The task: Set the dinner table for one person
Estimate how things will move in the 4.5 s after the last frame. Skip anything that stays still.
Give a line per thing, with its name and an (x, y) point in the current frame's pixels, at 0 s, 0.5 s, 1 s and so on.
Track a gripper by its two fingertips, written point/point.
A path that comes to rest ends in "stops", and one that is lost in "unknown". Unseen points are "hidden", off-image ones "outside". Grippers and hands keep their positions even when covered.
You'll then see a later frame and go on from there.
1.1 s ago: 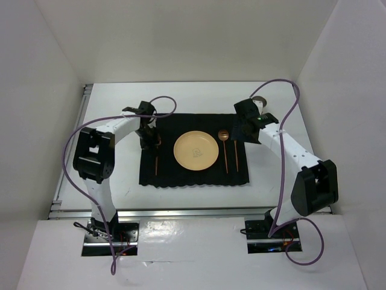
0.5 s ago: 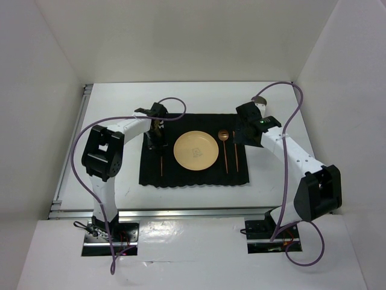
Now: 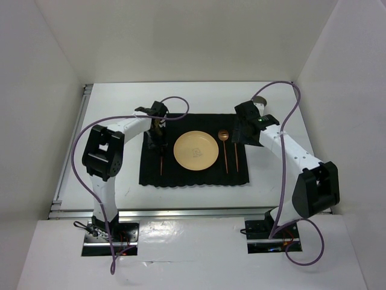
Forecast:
metal cup: (258, 106) (258, 106) (258, 106) (257, 106) (257, 106) (231, 110) (223, 118) stops
robot's left gripper: (159, 153)/(165, 153) (160, 138)/(167, 138) (149, 133)/(156, 134) (145, 132)/(152, 132) (146, 131)/(152, 131) (146, 131)/(152, 131) (145, 134)/(152, 134) (145, 133)/(151, 134) (125, 123)/(132, 123) (93, 119)/(102, 119)
robot's right gripper: (239, 141)/(256, 144) (271, 98)/(282, 105) (265, 97)/(274, 102) (266, 106)/(269, 107) (265, 104)/(265, 104) (236, 104)/(236, 104) (231, 115)/(231, 115) (227, 111)/(239, 113) (258, 98)/(276, 106) (278, 122)/(298, 134)

